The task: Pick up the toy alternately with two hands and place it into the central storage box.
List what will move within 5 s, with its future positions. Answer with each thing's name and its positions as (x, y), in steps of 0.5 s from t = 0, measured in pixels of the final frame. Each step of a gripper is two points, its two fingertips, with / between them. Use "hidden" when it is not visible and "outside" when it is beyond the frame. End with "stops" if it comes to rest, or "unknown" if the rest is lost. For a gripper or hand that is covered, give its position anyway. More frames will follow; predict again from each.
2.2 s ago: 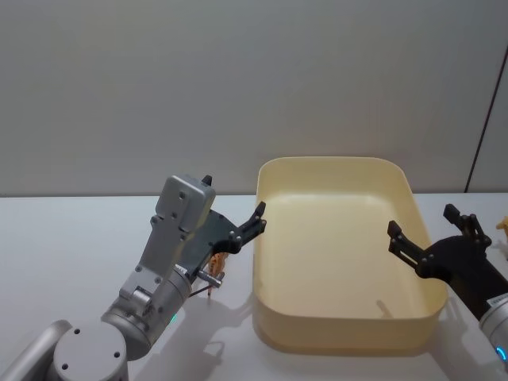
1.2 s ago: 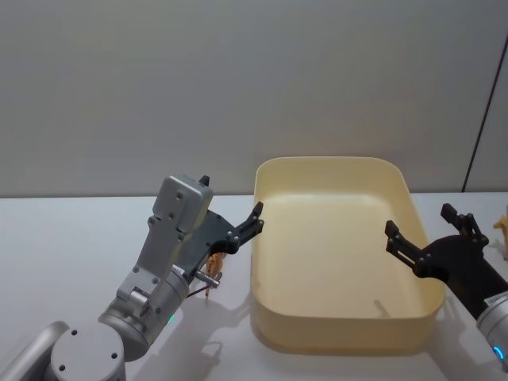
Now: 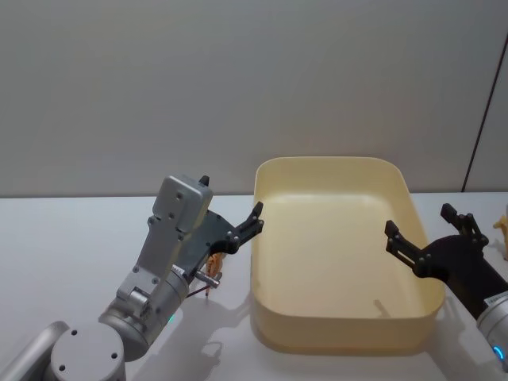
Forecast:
black toy panther: hidden hidden hidden (462, 262) (462, 262) (462, 262) (462, 262) (462, 260) (462, 241) (461, 217) (460, 193)
robot's right gripper: (391, 220)/(444, 203) (391, 220)/(444, 203) (410, 221)/(465, 204) (460, 224)/outside (457, 239)/outside (459, 249)/outside (438, 253)/(490, 244) (430, 253)/(474, 246) (439, 252)/(461, 248) (453, 235)/(469, 232) (447, 191)/(464, 188)

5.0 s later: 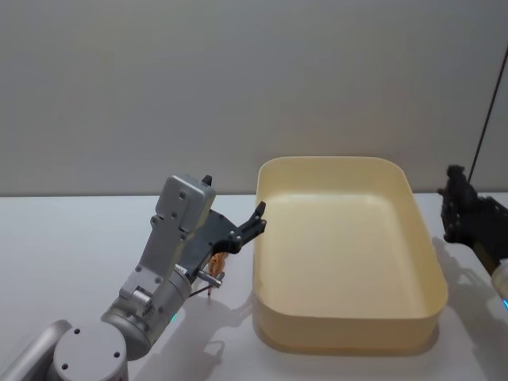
black toy panther: (460, 193) (404, 214) (348, 235) (337, 239) stops
robot's right gripper: (447, 191)/(464, 188) (385, 167)/(407, 161) (350, 166)/(392, 153) (399, 172)/(449, 159) (481, 192)/outside outside outside (499, 238)/outside (490, 243)/outside (493, 243)/outside (503, 243)/outside

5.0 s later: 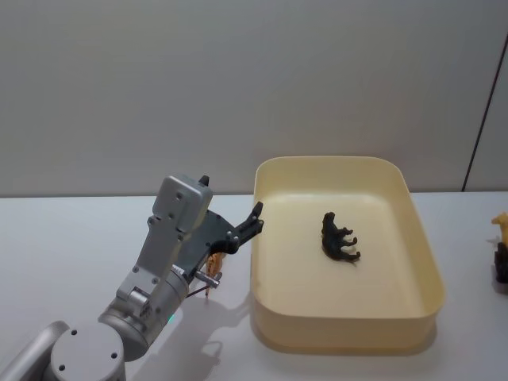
tan toy lioness: (506, 233) (492, 214) (439, 172) (411, 203) (383, 234) (380, 235) stops
robot's left gripper: (205, 189)/(255, 213) (205, 189)/(255, 213) (205, 189)/(255, 213) (205, 189)/(255, 213) (205, 189)/(255, 213) (205, 189)/(255, 214) (207, 194)/(257, 216) (184, 194)/(235, 208) (173, 206)/(222, 220) (186, 221)/(231, 235) (197, 228)/(241, 241)
robot's right gripper: (503, 243)/outside (481, 217)/(499, 215) (425, 176)/(443, 173) (372, 168)/(398, 162) (358, 169)/(404, 158) (407, 168)/(456, 161) (429, 169)/(479, 164) (435, 169)/(486, 165) stops

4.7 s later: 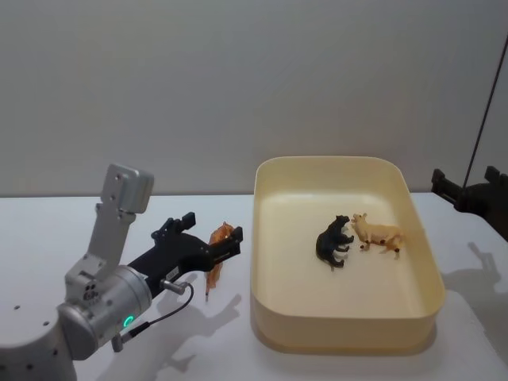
orange toy tiger: (217, 254) (217, 254) (217, 254) (217, 254) (217, 254) (217, 254) (217, 254) (214, 251) (207, 237) (214, 201) (232, 161)
robot's left gripper: (191, 226)/(235, 240) (200, 228)/(243, 241) (200, 232)/(243, 244) (194, 238)/(238, 247) (196, 245)/(240, 256) (195, 248)/(238, 259) (192, 251)/(231, 261) (199, 254)/(220, 259) (197, 246)/(210, 249) (190, 205)/(204, 207) (219, 166)/(233, 169)

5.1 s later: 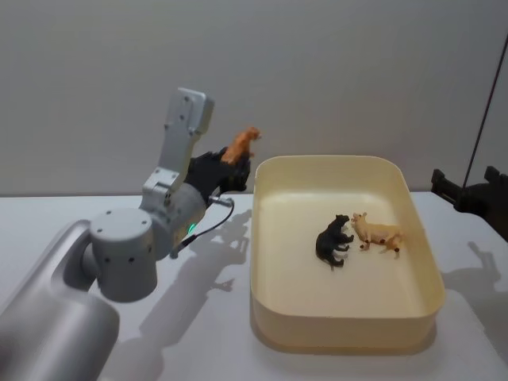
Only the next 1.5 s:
orange toy tiger: (236, 153) (266, 144) (285, 161) (303, 202)
robot's left gripper: (227, 160)/(241, 163) (258, 150)/(271, 154) (272, 158)/(285, 162) (272, 156)/(299, 166)

